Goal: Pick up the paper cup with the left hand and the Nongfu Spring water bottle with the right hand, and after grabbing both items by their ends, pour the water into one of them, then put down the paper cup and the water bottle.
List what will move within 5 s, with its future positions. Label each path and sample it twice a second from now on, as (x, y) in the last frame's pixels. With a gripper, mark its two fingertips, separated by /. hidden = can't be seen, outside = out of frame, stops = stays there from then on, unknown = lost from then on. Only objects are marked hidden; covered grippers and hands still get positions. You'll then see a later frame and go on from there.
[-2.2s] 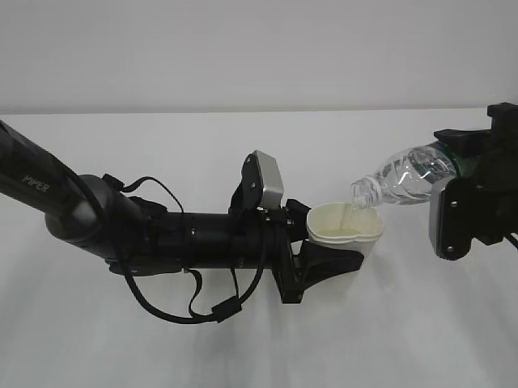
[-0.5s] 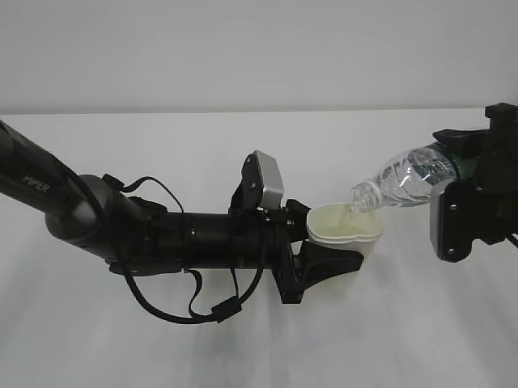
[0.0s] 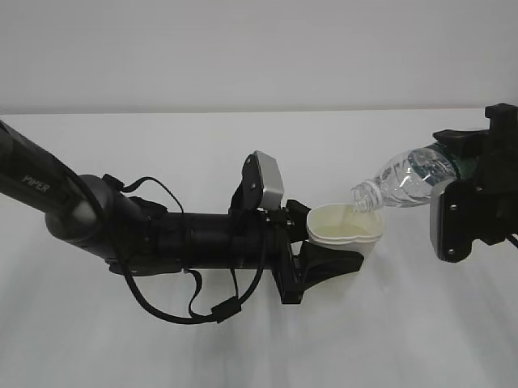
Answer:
white paper cup: (343, 242) (343, 242) (343, 242) (343, 242) (343, 242) (342, 242) (342, 230) (333, 220) (316, 210) (303, 203) (295, 198)
clear water bottle with green label: (430, 172) (430, 172) (430, 173) (429, 174) (427, 177) (424, 181) (431, 162) (449, 132) (469, 109) (468, 109) (460, 117)
robot's left gripper: (346, 229)/(360, 255) (346, 229)/(360, 255) (346, 229)/(360, 255) (346, 229)/(360, 255) (346, 229)/(360, 255) (346, 228)/(359, 253) (346, 217)/(360, 242) (341, 209)/(357, 232) (316, 197)/(331, 217) (311, 194)/(326, 214) (304, 190)/(319, 209)
robot's right gripper: (439, 167)/(440, 137) (439, 167)/(440, 137) (440, 167)/(440, 137) (440, 167)/(440, 137) (439, 167)/(440, 137) (433, 183)/(439, 152) (434, 175)/(448, 145) (437, 150)/(462, 124) (437, 132)/(469, 113) (437, 126)/(469, 117) (421, 158)/(449, 153)

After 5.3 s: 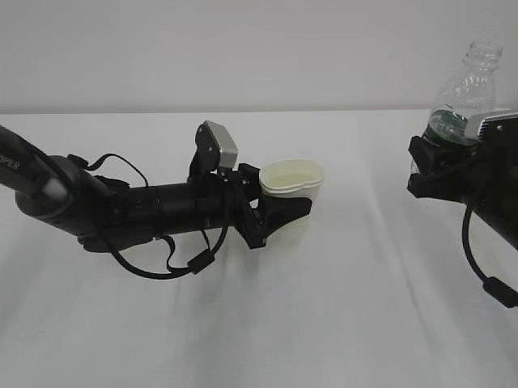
clear water bottle with green label: (455, 121) (423, 136) (409, 142) (402, 153) (397, 160) (397, 163) (397, 167) (398, 160) (395, 166) (395, 169) (394, 171)
robot's right gripper: (415, 146)/(443, 141) (388, 160)/(414, 156) (376, 163)/(400, 160) (372, 178)/(394, 175) (367, 180)/(389, 177) (367, 186)/(389, 182) (367, 187)/(390, 182) (370, 181)/(393, 176) (369, 184)/(391, 179) (367, 187)/(392, 182) (361, 189)/(396, 182)

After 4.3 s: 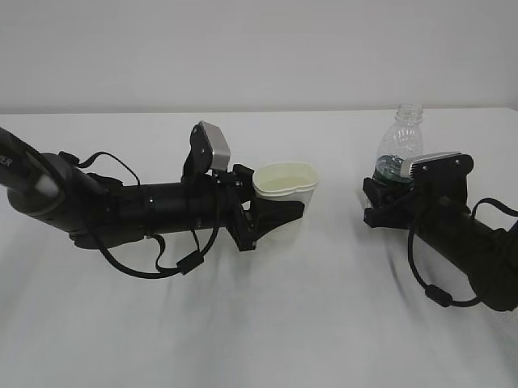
white paper cup: (283, 199) (283, 199) (283, 199) (283, 198) (267, 189) (238, 186) (191, 165) (154, 161) (142, 162) (140, 159) (143, 164)
robot's left gripper: (288, 186)/(301, 205) (288, 186)/(301, 205) (288, 186)/(301, 205) (288, 185)/(301, 204) (274, 178)/(287, 195) (241, 173)/(255, 188) (190, 149)/(206, 161) (151, 158)/(172, 167) (136, 155)/(159, 163) (135, 152)/(157, 159) (139, 163)/(160, 169)
robot's right gripper: (368, 187)/(391, 182) (362, 189)/(396, 182) (361, 184)/(396, 175) (375, 191)/(413, 181) (396, 177)/(438, 167) (401, 166)/(445, 156) stops

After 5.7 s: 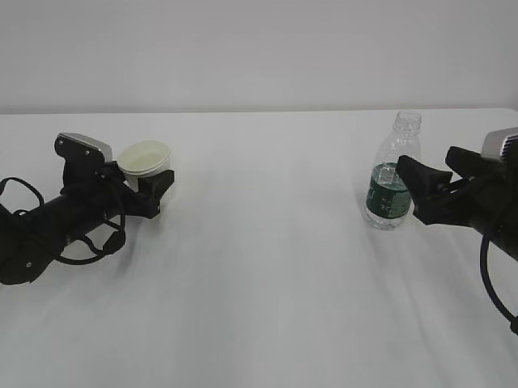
robot's left gripper: (141, 165)/(168, 175) (142, 166)/(174, 178) (141, 166)/(174, 178) (133, 170)/(166, 182) (120, 173)/(155, 183) (98, 194)/(135, 202) (82, 199)/(119, 205) (66, 159)/(105, 163) (44, 120)/(85, 122) (20, 82)/(64, 85) outside/(8, 6)
robot's right gripper: (401, 165)/(444, 157) (401, 165)/(444, 157) (401, 165)/(444, 157) (401, 165)/(444, 157) (401, 166)/(443, 157) (401, 165)/(443, 158) (394, 178)/(435, 170) (385, 185)/(424, 176) (394, 160)/(435, 150) (415, 133)/(460, 121) (443, 107)/(493, 95)

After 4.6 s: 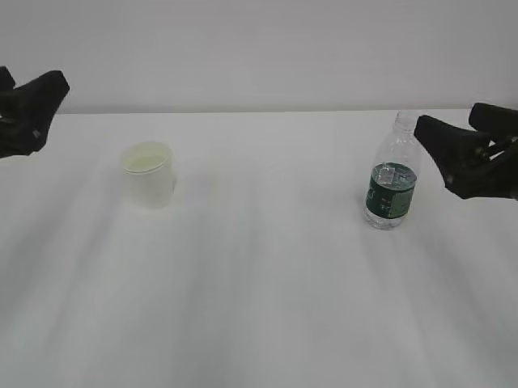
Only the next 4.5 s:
robot's left gripper: (13, 71)/(57, 73) outside outside outside outside stops
robot's right gripper: (419, 128)/(466, 115) (452, 100)/(503, 88) (512, 73)/outside outside outside outside stops

